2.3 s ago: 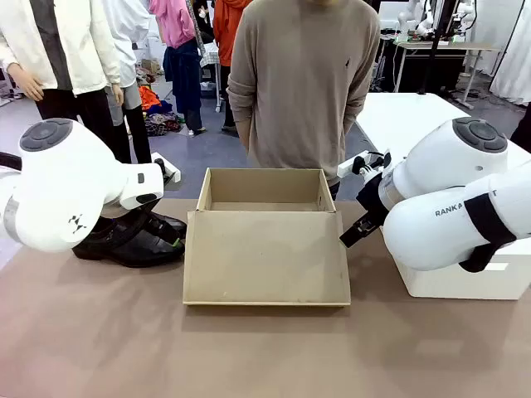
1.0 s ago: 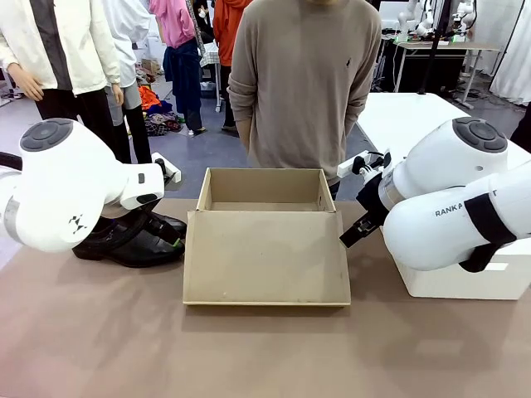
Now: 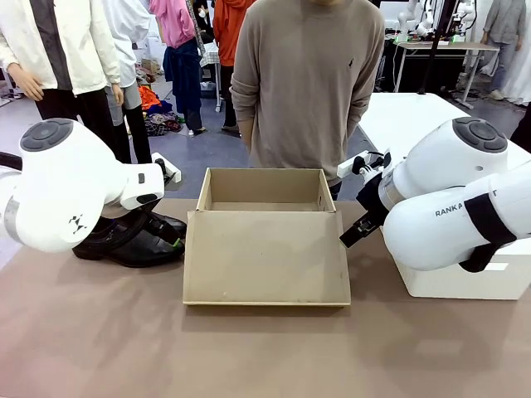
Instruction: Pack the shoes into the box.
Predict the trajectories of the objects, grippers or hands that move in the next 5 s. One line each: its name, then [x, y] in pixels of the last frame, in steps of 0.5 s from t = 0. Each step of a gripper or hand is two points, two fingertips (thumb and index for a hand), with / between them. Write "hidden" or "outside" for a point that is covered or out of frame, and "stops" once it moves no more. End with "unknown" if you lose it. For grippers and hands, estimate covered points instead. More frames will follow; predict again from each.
white tissue paper: hidden hidden [455, 207] [455, 207] [455, 207] [455, 207] [455, 207] [455, 206] [453, 161] [402, 93] [346, 98]
hand on the left: outside outside outside outside outside outside [251, 174]/[246, 184] [248, 173]/[242, 183] [292, 135]/[288, 155] [295, 82]/[327, 118] [266, 95]/[290, 124]
hand on the right: outside outside outside outside outside [366, 169]/[370, 174] [412, 162]/[418, 167] [444, 166]/[452, 171] [428, 88]/[440, 85] outside outside
robot's left gripper: [175, 243]/[148, 226] [175, 243]/[148, 225] [168, 217]/[141, 198] [157, 208]/[137, 184] [138, 197]/[124, 174] [138, 188]/[125, 165] stops
robot's right gripper: [370, 225]/[343, 243] [370, 224]/[343, 242] [364, 204]/[338, 222] [388, 177]/[369, 197] [412, 167]/[406, 187] [415, 170]/[412, 190] stops

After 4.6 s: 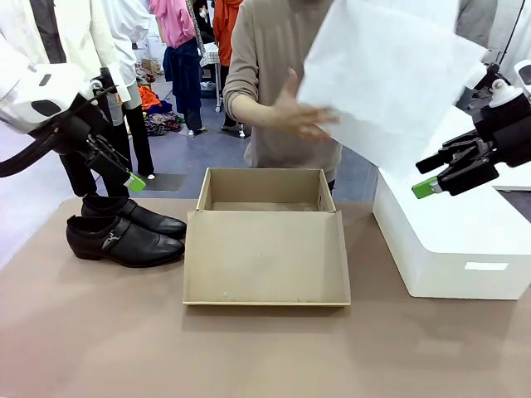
white tissue paper: [390, 79] [335, 103] [279, 127] [264, 182] [279, 207] [278, 211] [273, 210] [267, 206] [262, 206] [259, 204] [256, 197]
hand on the left: [293, 70]/[334, 110] [259, 101]/[280, 127] [225, 131]/[226, 143] [212, 172]/[207, 179] [221, 199]/[217, 206] [240, 190]/[238, 203] [261, 173]/[263, 193] [258, 156]/[257, 177] [244, 161]/[231, 176] [247, 186]/[230, 197] [251, 189]/[242, 198]
hand on the right: outside outside [313, 134]/[315, 141] [300, 155]/[298, 167] [293, 129]/[306, 138] [283, 124]/[293, 136] [273, 123]/[274, 140] [274, 138]/[272, 162] [281, 174]/[283, 196] [286, 193]/[291, 209] [292, 178]/[296, 188]
robot's left gripper: [140, 189]/[127, 166] [140, 189]/[127, 166] [140, 189]/[127, 166] [118, 176]/[109, 151] [90, 173]/[95, 148] [75, 174]/[87, 150] [75, 178]/[88, 154] [77, 177]/[90, 153] [84, 178]/[97, 156] [86, 180]/[98, 161] [88, 185]/[100, 165]

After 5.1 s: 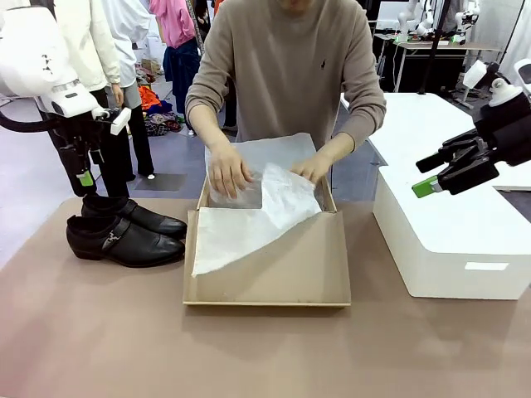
black leather shoe: [131, 219] [131, 219] [131, 219] [131, 219] [131, 219] [131, 219] [131, 219] [131, 219] [131, 219] [131, 218] [126, 204]
white tissue paper: [256, 197] [271, 207] [267, 216] [270, 220] [270, 227] [269, 235] stops
hand on the left: [252, 181]/[244, 190] [249, 224]/[224, 249] [244, 228]/[212, 250] [250, 233]/[227, 257] [250, 232]/[231, 254] [242, 187]/[231, 197] outside outside outside outside outside
hand on the right: [291, 170]/[296, 178] [323, 221]/[326, 235] [319, 209]/[329, 212] [311, 227]/[324, 231] [305, 223]/[316, 229] [300, 180]/[303, 191] [311, 179]/[314, 188] [326, 187]/[331, 193] outside outside outside
robot's left gripper: [88, 185]/[100, 165] [89, 185]/[101, 166] [98, 189]/[107, 170] [106, 196]/[113, 179] [108, 205]/[116, 189] [109, 208]/[118, 191] [112, 212]/[121, 196] [111, 217]/[119, 203] [113, 214]/[117, 209] [114, 212]/[115, 211] [109, 196]/[109, 196]

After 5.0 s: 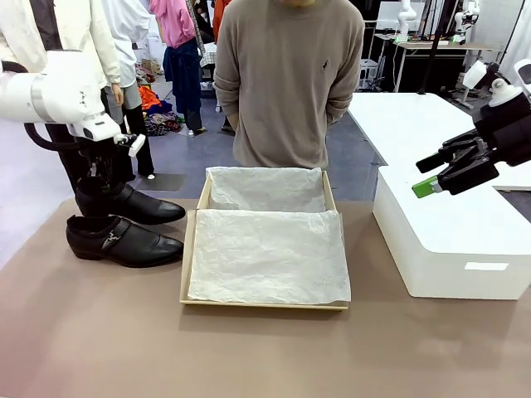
black leather shoe: [126, 204] [137, 182] [149, 160] [160, 142] [169, 144] [179, 146] [212, 152] [239, 160] [255, 171] [258, 179] [260, 185]
robot's left gripper: [109, 196]/[109, 196] [96, 162]/[96, 161] [108, 136]/[109, 136] [142, 135]/[142, 135] [147, 138]/[147, 138] [151, 140]/[151, 139] [188, 145]/[188, 145] [218, 156]/[218, 155] [231, 166]/[231, 165] [233, 172]/[233, 171] [238, 179]/[238, 178]

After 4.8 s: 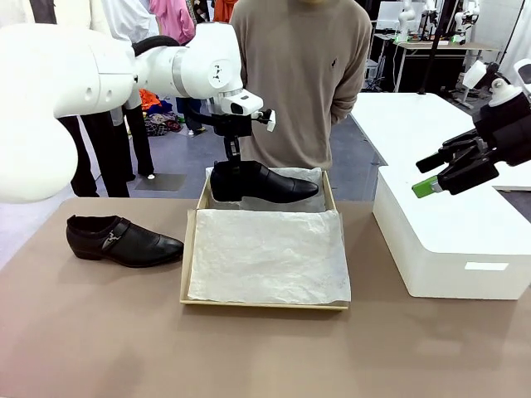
black leather shoe: [261, 183] [260, 187] [261, 191] [261, 194] [257, 205] stops
hand on the left: outside outside outside outside outside outside [238, 169]/[231, 179] [241, 156]/[238, 164] [255, 145]/[251, 152] [249, 158]/[244, 165] [240, 185]/[237, 192]
hand on the right: outside outside outside outside outside outside outside [319, 161]/[321, 172] [300, 142]/[303, 154] [277, 162]/[275, 179] [269, 188]/[263, 205]
robot's left gripper: [237, 177]/[237, 176] [237, 181]/[237, 180] [239, 185]/[239, 184] [239, 189]/[239, 188] [240, 191]/[239, 184] [238, 178]/[236, 164] [228, 160]/[226, 145] [228, 162]/[227, 147] [228, 162]/[227, 146] [224, 152]/[223, 135] [175, 144]/[180, 124]

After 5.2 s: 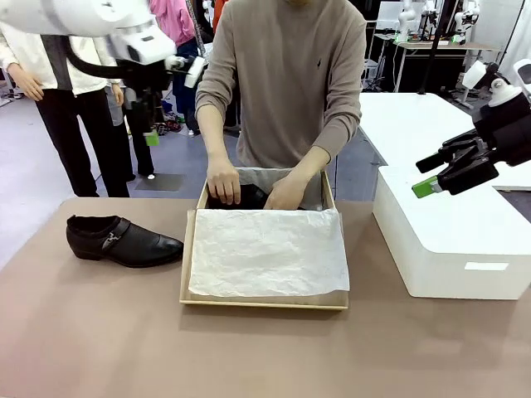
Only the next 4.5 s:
black leather shoe: [260, 204] [265, 195] [265, 200] [265, 198] [266, 198] [266, 198] [266, 198] hidden hidden hidden
hand on the left: [240, 197]/[237, 204] [247, 178]/[244, 203] [250, 193]/[240, 204] [249, 180]/[247, 192] [212, 153]/[202, 172] [219, 155]/[214, 164] [231, 181]/[222, 192] [251, 197]/[233, 211] [262, 198]/[252, 211] [261, 201]/[244, 212]
hand on the right: [270, 196]/[265, 211] [278, 182]/[269, 204] [270, 187]/[263, 207] [270, 181]/[265, 207] [312, 150]/[330, 164] [308, 157]/[316, 169] [296, 174]/[303, 195] [278, 192]/[286, 210] [269, 197]/[273, 211] [268, 192]/[273, 210]
robot's left gripper: [152, 145]/[160, 124] [111, 159]/[128, 139] [112, 159]/[129, 140] [112, 159]/[129, 140] [112, 159]/[129, 140] [103, 164]/[121, 144] [70, 188]/[86, 166] [70, 209]/[82, 187] stops

